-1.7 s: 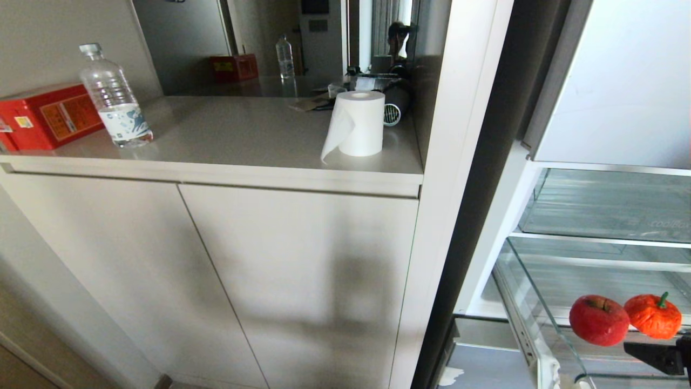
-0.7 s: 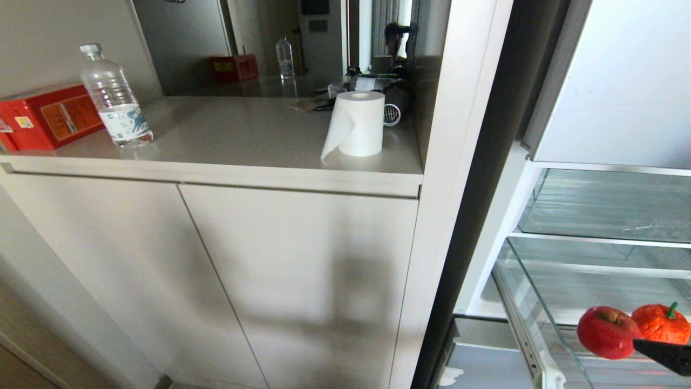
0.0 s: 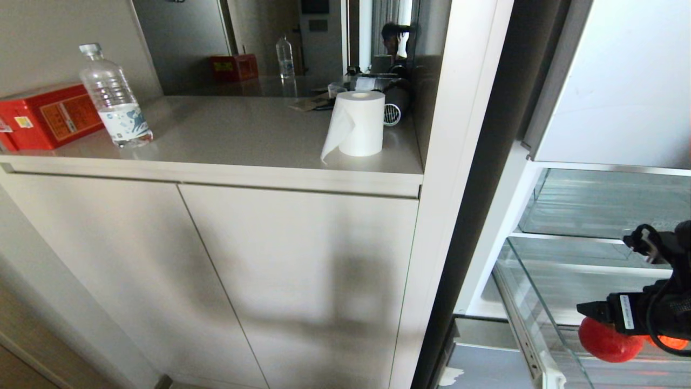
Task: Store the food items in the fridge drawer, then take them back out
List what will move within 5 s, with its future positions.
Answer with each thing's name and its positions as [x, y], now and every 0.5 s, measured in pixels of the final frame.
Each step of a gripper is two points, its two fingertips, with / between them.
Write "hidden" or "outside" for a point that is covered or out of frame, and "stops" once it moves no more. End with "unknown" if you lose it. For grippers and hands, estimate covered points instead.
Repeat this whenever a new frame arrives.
red apple: [609, 335] [609, 335] [609, 335] [609, 335] [612, 331] [645, 326] hidden hidden hidden hidden hidden
small orange pumpkin: [660, 327] [660, 327] [660, 327] [660, 327] [660, 327] [660, 327] [660, 327] [660, 327] [656, 322] [650, 315] [646, 309]
clear plastic fridge drawer: [644, 332] [644, 332] [644, 332] [644, 332] [644, 332] [644, 332] [644, 332] [644, 332] [641, 328] [637, 322] [634, 318]
robot's right gripper: [579, 306]/[648, 307] [574, 318]/[642, 321] [570, 323]/[636, 327] [565, 324]/[630, 328] [576, 325]/[622, 328] [610, 314]/[661, 317] [674, 310]/outside outside outside outside outside

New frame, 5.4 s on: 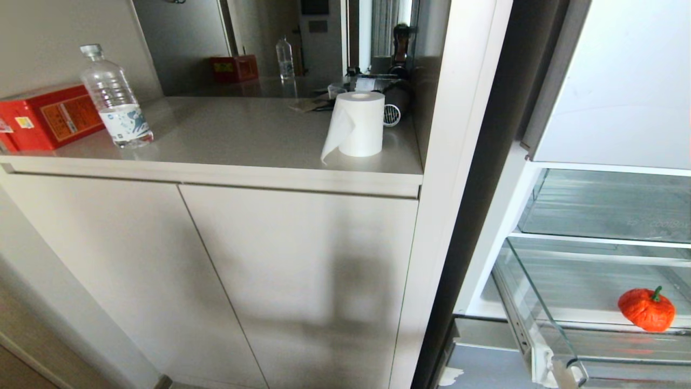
small orange pumpkin: [646, 309] [601, 290] [495, 253] [450, 244] [415, 239] [382, 234] stops
clear plastic fridge drawer: [634, 318] [598, 306] [495, 274] [446, 267] [406, 263] [369, 259] stops

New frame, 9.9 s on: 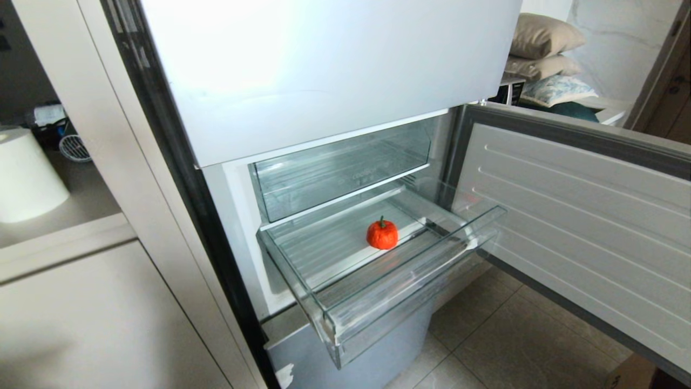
small orange pumpkin: [382, 234] [382, 234] [398, 236] [420, 237] [495, 253] [504, 255] [504, 255] [504, 255] [504, 255] [506, 257] [514, 264]
clear plastic fridge drawer: [369, 259] [369, 259] [388, 260] [414, 262] [499, 276] [510, 278] [510, 278] [510, 278] [510, 278] [512, 280] [521, 288]
robot's right gripper: outside outside outside outside outside outside outside [616, 243]/[618, 243] [552, 248]/[585, 251] [526, 254]/[571, 257] [546, 282]/[604, 286]

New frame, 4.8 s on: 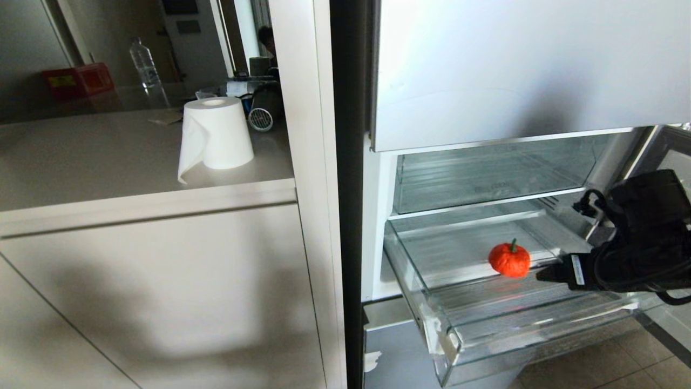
small orange pumpkin: [510, 260] [520, 269] [520, 269] [520, 269] [520, 269] [521, 269] [525, 267] [561, 251] [690, 249] hidden hidden
clear plastic fridge drawer: [516, 284] [527, 294] stops
robot's right gripper: [539, 275]/[593, 279] [537, 264]/[594, 268] [511, 256]/[563, 261] [502, 257]/[551, 262] [497, 260]/[545, 264] [497, 263]/[542, 267] [504, 260]/[536, 263] [535, 241]/[572, 245] [672, 234]/outside outside outside

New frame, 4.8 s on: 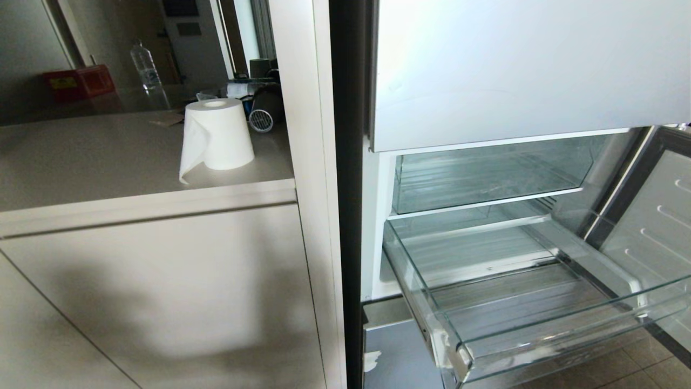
clear plastic fridge drawer: [528, 295] [528, 295] [518, 293] [471, 284] [379, 280] [292, 276] [283, 278] stops
robot's right gripper: outside outside outside outside outside outside outside outside outside outside [685, 254]/outside

